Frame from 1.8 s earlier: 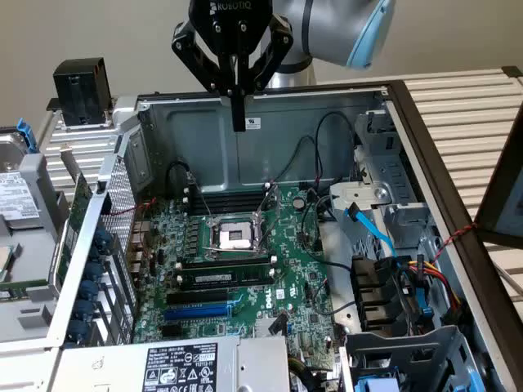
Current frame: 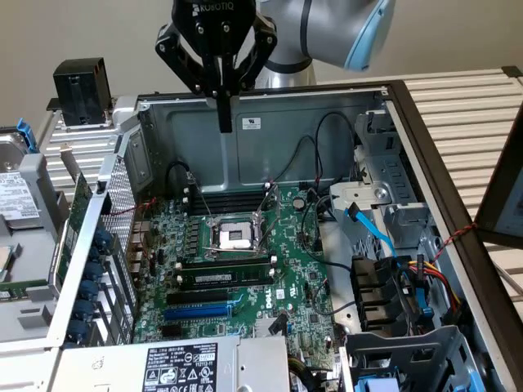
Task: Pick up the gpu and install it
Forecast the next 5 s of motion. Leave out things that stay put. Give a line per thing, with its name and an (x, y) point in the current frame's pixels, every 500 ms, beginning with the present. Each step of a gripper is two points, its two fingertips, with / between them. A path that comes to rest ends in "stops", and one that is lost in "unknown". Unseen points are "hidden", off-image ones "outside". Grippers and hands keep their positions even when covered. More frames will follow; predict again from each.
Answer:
gripper: (246, 140)/(245, 140) (229, 142)/(228, 142) (206, 144)/(206, 144) (183, 147)/(182, 147) (158, 150)/(158, 150) (135, 153)/(134, 153) (112, 156)/(112, 156) (89, 159)/(88, 159) (66, 162)/(65, 162) (43, 163)/(43, 163) (22, 166)/(22, 167)

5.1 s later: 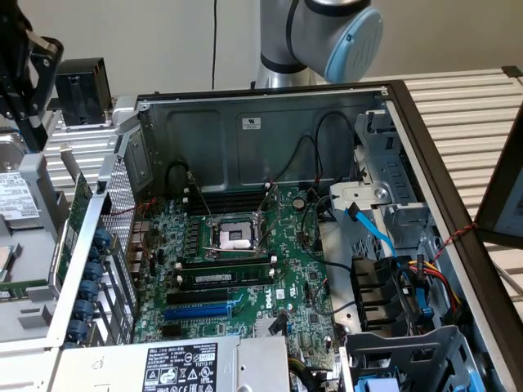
gripper: (19, 167)/(18, 167) (8, 166)/(7, 166) outside outside outside outside outside (1, 166)/outside (6, 166)/outside (5, 169)/outside (7, 171)/outside

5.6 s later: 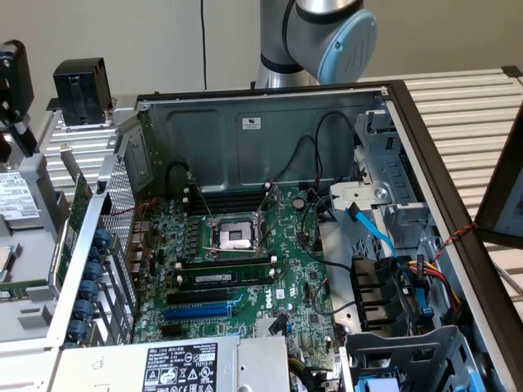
gripper: (10, 176)/outside (11, 179)/outside (11, 183)/outside (15, 183)/outside (8, 189)/outside (9, 198)/outside (13, 207)/outside (16, 209)/outside (18, 217)/outside (18, 223)/outside (20, 230)/outside

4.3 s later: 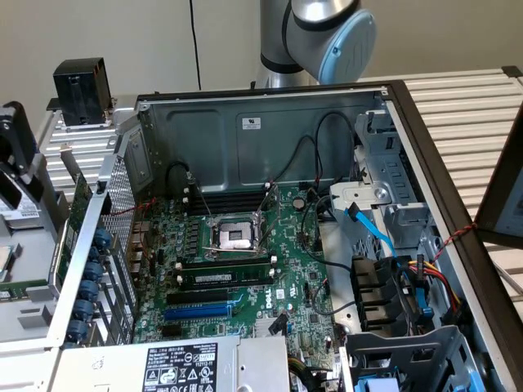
gripper: (19, 221)/outside (19, 227)/outside (19, 233)/outside (28, 235)/(2, 239) (36, 237)/(10, 241) (39, 240)/(12, 245) (42, 246)/(16, 251) (45, 248)/(19, 253) (48, 252)/(22, 256) (53, 255)/(24, 260) (58, 260)/(26, 266)

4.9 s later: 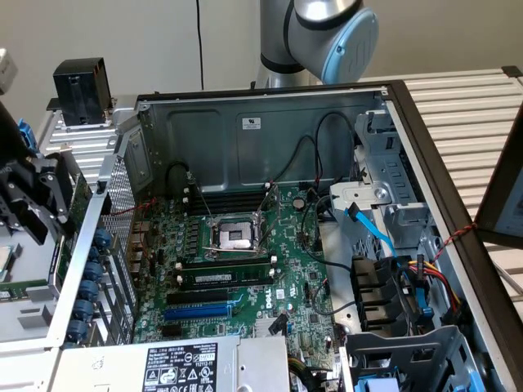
gripper: (57, 259)/(25, 265) (60, 261)/(28, 267) (63, 264)/(31, 270) (66, 270)/(35, 275) (70, 271)/(39, 276) (72, 270)/(42, 275) (73, 271)/(42, 276) (72, 273)/(41, 277) (73, 274)/(42, 278) (69, 276)/(37, 280) (69, 277)/(37, 281)

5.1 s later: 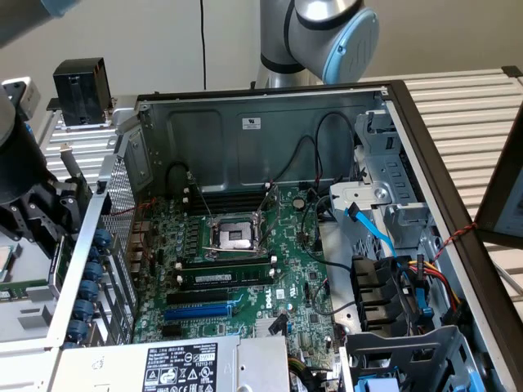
gripper: (69, 276)/(37, 281) (71, 276)/(38, 281) (70, 276)/(38, 281) (68, 278)/(40, 282) (68, 279)/(43, 283) (68, 279)/(43, 283) (69, 279)/(44, 283) (64, 280)/(50, 282) (62, 280)/(49, 282) (58, 275)/(45, 277) (53, 266)/(39, 268)

